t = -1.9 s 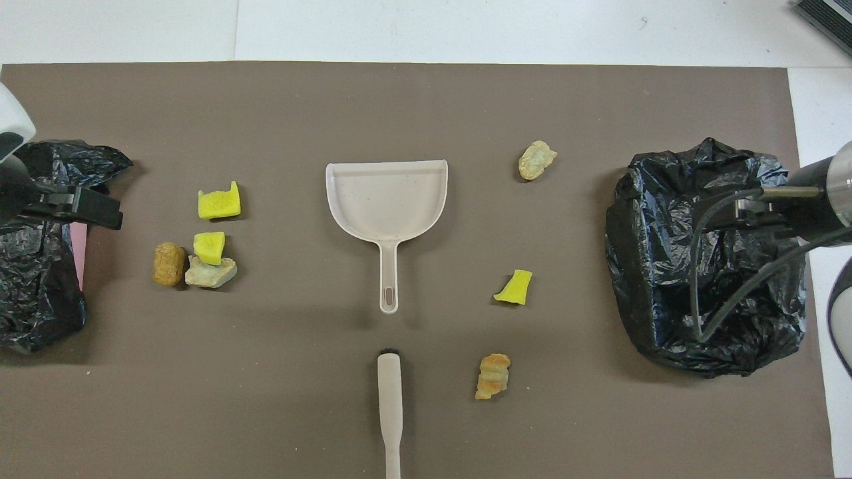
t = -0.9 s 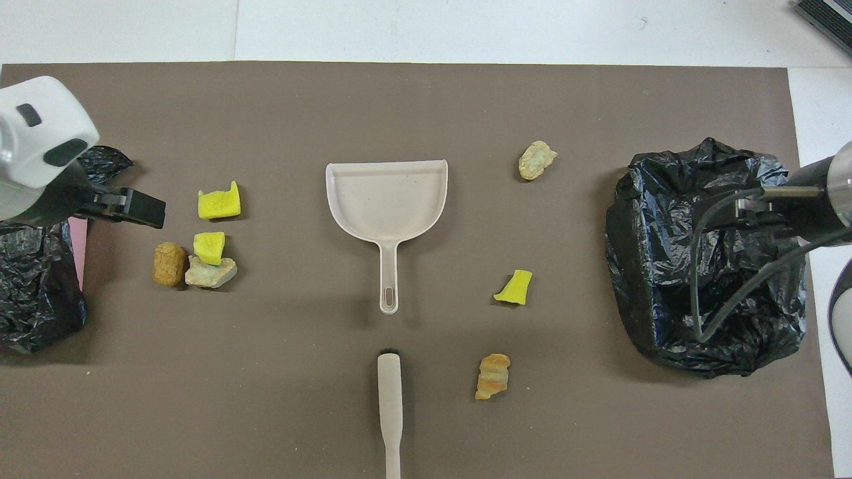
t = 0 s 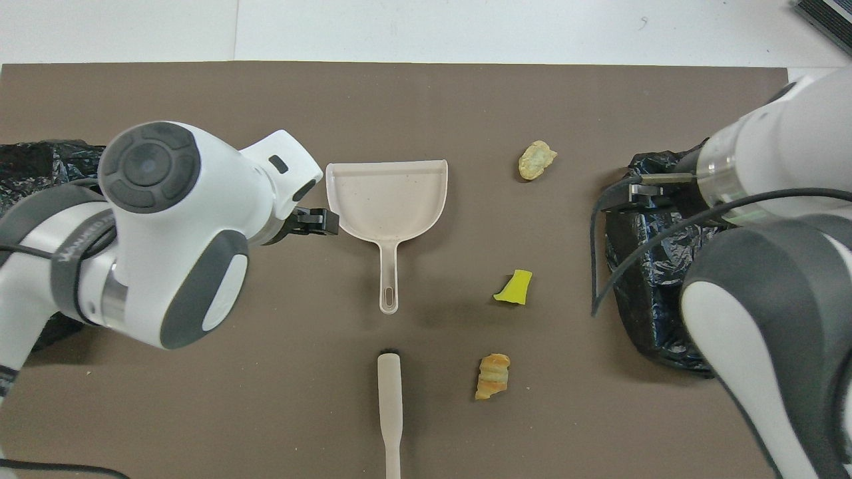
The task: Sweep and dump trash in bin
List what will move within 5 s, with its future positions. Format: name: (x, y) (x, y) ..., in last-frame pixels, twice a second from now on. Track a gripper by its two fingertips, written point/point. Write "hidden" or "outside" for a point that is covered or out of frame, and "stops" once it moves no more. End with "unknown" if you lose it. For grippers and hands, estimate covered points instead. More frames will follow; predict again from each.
beige dustpan: (387, 220) (387, 220) (387, 220) (387, 220) (387, 220) (387, 220) (387, 220) (387, 219) (387, 215) (373, 202) (381, 194)
beige hand brush: (390, 431) (390, 431) (390, 431) (390, 431) (390, 431) (390, 431) (390, 431) (393, 428) (366, 408) (314, 351) (289, 332)
robot's left gripper: (319, 226)/(260, 222) (365, 271)/(312, 268) (356, 345)/(304, 339) (368, 409)/(316, 402) (411, 449)/(360, 442) (426, 474)/(374, 467) (417, 472)/(377, 467) (399, 460)/(384, 459) (372, 422)/(357, 424) (324, 376)/(310, 376) (287, 359)/(273, 354)
robot's right gripper: (683, 211)/(613, 208) (550, 211)/(490, 208) (482, 224)/(427, 223) (416, 238)/(365, 240) (402, 258)/(357, 263) (402, 262)/(368, 265) (404, 268)/(374, 270) (406, 283)/(380, 284) (401, 280)/(385, 281) (411, 272)/(395, 278) (454, 242)/(442, 254)

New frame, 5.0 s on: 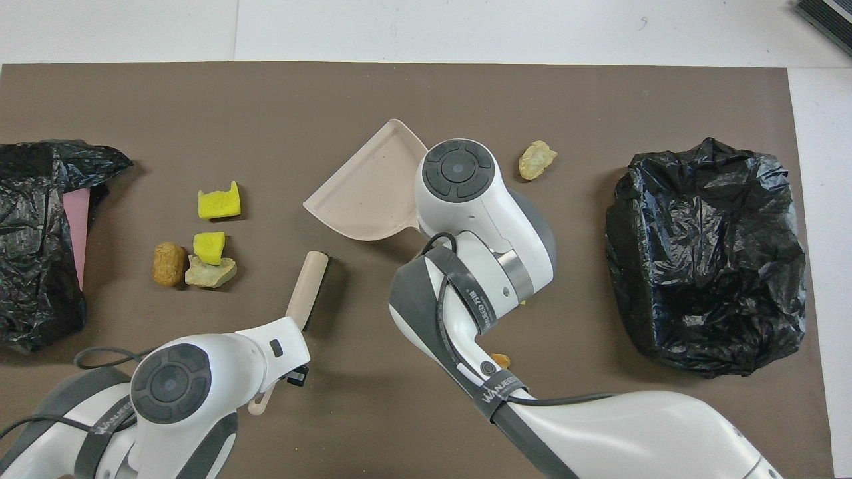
beige dustpan: (381, 194) (394, 213) (398, 232) (393, 244) (393, 249) stops
beige hand brush: (289, 333) (248, 293) (162, 258) (81, 256) (106, 258) (143, 249) (141, 263) (163, 277) (220, 282) (309, 283) (330, 255)
yellow sponge piece with a spike: (220, 202) (220, 202) (220, 202) (220, 202) (220, 202) (221, 201) (221, 201) (221, 201) (248, 195) (276, 186) (280, 185)
yellow sponge piece: (209, 246) (209, 246) hidden (134, 243) (145, 246) (182, 237) (178, 243) (189, 246) (243, 247) (327, 249) (352, 219)
brown oblong nugget: (169, 263) (169, 263) (169, 263) (165, 261) (171, 261) (194, 260) (202, 259) (213, 259) (259, 265) (348, 259) (378, 255)
pale cream chunk: (210, 271) (210, 271) (210, 271) (210, 271) (214, 273) (228, 282) (233, 285) (237, 286) (267, 298) hidden (282, 306)
robot's left gripper: (287, 359)/(273, 354) (247, 325)/(232, 321) (167, 289)/(151, 289) (85, 284)/(68, 285) (109, 289)/(93, 290) (165, 279)/(151, 280) (128, 283)/(113, 285) (162, 312)/(148, 315) (232, 310)/(218, 312) (326, 311)/(313, 313) (351, 288)/(337, 290)
robot's right gripper: (454, 242)/(442, 254) (474, 226)/(469, 242) (476, 226)/(475, 242) (467, 233)/(467, 250) (466, 237)/(466, 253) (466, 237)/(466, 253) stops

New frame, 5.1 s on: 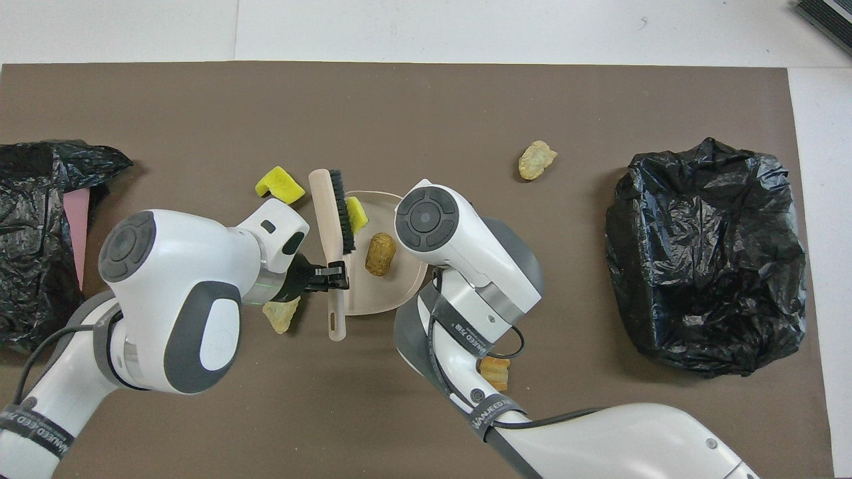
beige hand brush: (332, 250) (276, 221) (229, 198) (240, 197) (303, 232) (355, 237) (365, 201) (335, 182) (293, 224) (271, 284) (264, 340)
yellow sponge piece with a spike: (280, 185) (285, 188) (281, 185) (283, 188) (347, 219) (395, 242) (398, 244) (386, 243) stops
yellow sponge piece: (354, 214) (290, 187) (251, 167) (263, 170) (327, 206) (378, 220) (386, 214) (375, 211) (374, 211) (372, 213) (368, 216)
brown oblong nugget: (381, 254) (383, 257) (385, 258) (385, 258) (390, 262) (397, 269) (401, 275) (400, 277) stops
robot's left gripper: (345, 281)/(332, 284) (292, 251)/(280, 256) (244, 228)/(232, 231) (249, 225)/(236, 226) (310, 267)/(296, 267) (369, 284)/(356, 284) (379, 236)/(367, 237) (352, 199)/(341, 204) (302, 254)/(289, 258) (260, 310)/(245, 315) (259, 371)/(244, 377)

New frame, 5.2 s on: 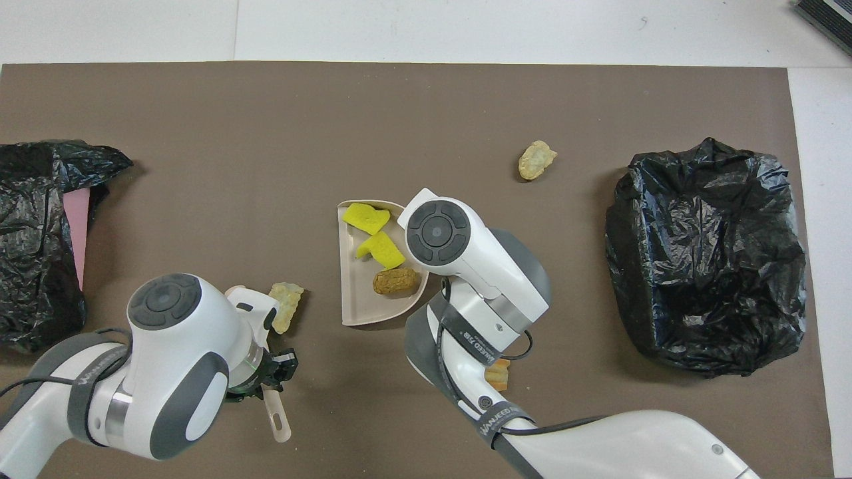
beige dustpan: (395, 262) (395, 262) (395, 262) (397, 259) (458, 221) (555, 203) (669, 204) (724, 221) (755, 237) (761, 231) (759, 224)
beige hand brush: (261, 365) (312, 336) (320, 312) (289, 297) (321, 325) (351, 367) (355, 380) stops
yellow sponge piece with a spike: (381, 249) (390, 247) (397, 246) (399, 243) (465, 206) (561, 189) (672, 190) (727, 207) (759, 223) (759, 222) (764, 217)
yellow sponge piece: (366, 217) (369, 221) (371, 225) (372, 223) (433, 182) (525, 162) (638, 163) (689, 182) (716, 200) (722, 197) (735, 190)
brown oblong nugget: (395, 282) (396, 282) (397, 282) (400, 279) (463, 245) (559, 235) (667, 237) (722, 253) (747, 268) (710, 263) (711, 250)
pale cream chunk: (282, 306) (335, 284) (365, 271) (367, 267) (425, 232) (517, 220) (626, 223) (679, 240) (702, 256) (667, 246) (667, 237)
robot's left gripper: (276, 383)/(261, 390) (335, 357)/(321, 362) (341, 344)/(327, 345) (296, 319)/(282, 322) (335, 345)/(320, 348) (370, 398)/(355, 400) (372, 391)/(344, 397) (359, 312)/(308, 325) (289, 254)/(234, 263) (210, 218)/(150, 224) (138, 214)/(70, 215)
robot's right gripper: (470, 243)/(472, 259) (470, 243)/(472, 259) (471, 244)/(472, 260) (471, 243)/(472, 259) (540, 203)/(540, 221) (655, 187)/(656, 206) (778, 195)/(777, 215) outside outside outside outside

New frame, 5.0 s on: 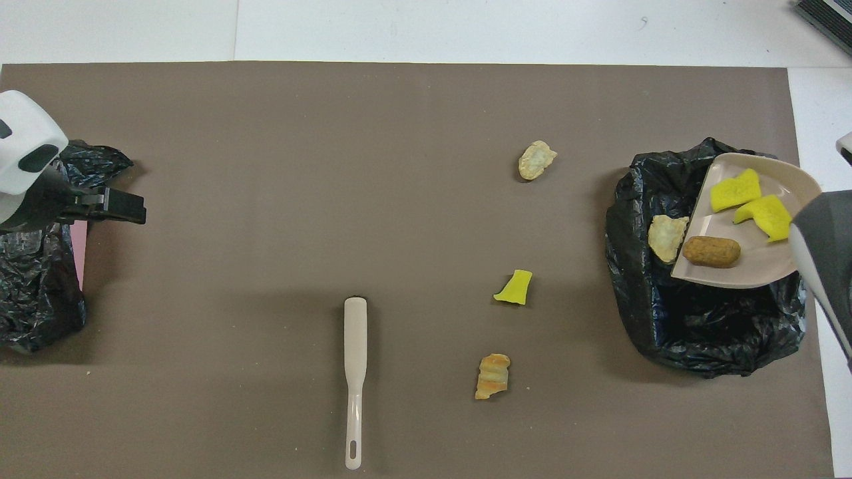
beige dustpan: (759, 224) (764, 229) (777, 229) (784, 224) (788, 226) (786, 214) (724, 188) (617, 163) (501, 146) (430, 159) (369, 178)
yellow sponge piece with a spike: (764, 217) (768, 218) hidden hidden (710, 229) hidden hidden hidden (735, 233) stops
yellow sponge piece: (735, 190) (748, 194) (744, 193) (728, 185) (713, 200) (713, 201) hidden hidden (712, 202) stops
brown oblong nugget: (711, 250) (686, 237) (691, 247) (706, 281) (701, 317) (700, 319) (700, 319) hidden (700, 319) stops
robot's left gripper: (138, 214)/(70, 215) (114, 225)/(39, 225) (106, 225)/(31, 225) (105, 225)/(30, 218) (102, 226)/(28, 219) (103, 227)/(29, 220) (103, 227)/(29, 220) (102, 227)/(29, 220) (95, 227)/(21, 221) stops
robot's right gripper: outside outside outside outside outside outside outside/(845, 245) (704, 227)/(684, 239) (545, 226)/(526, 230) (428, 226)/(410, 226) (373, 252)/(357, 251)

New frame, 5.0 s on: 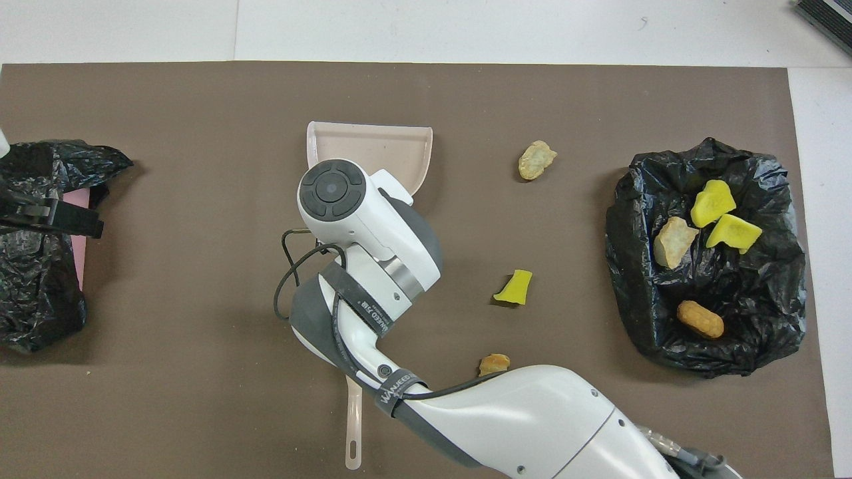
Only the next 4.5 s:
beige dustpan: (369, 178) (357, 189) (357, 190) (357, 190) (357, 190) (357, 190) (357, 190) (358, 189) (346, 177) (323, 187)
beige hand brush: (354, 381) (354, 381) (354, 381) (354, 381) (354, 381) (354, 380) (363, 384) (421, 408) (477, 430) (485, 416)
robot's left gripper: (93, 228)/(19, 220) (91, 229)/(18, 219) (141, 202)/(72, 188) (223, 188)/(162, 170) (309, 208)/(255, 192) (351, 227)/(300, 218) (370, 248)/(322, 240) (356, 247)/(340, 245) (337, 236)/(320, 231) (277, 250)/(262, 239)
robot's right gripper: (373, 252)/(357, 251) (365, 258)/(346, 257) (356, 285)/(323, 285) (357, 394)/(318, 395) (377, 428)/(341, 428) (365, 431)/(346, 431) (360, 434)/(346, 434) (423, 474)/(408, 471) outside (453, 477)/(442, 465)

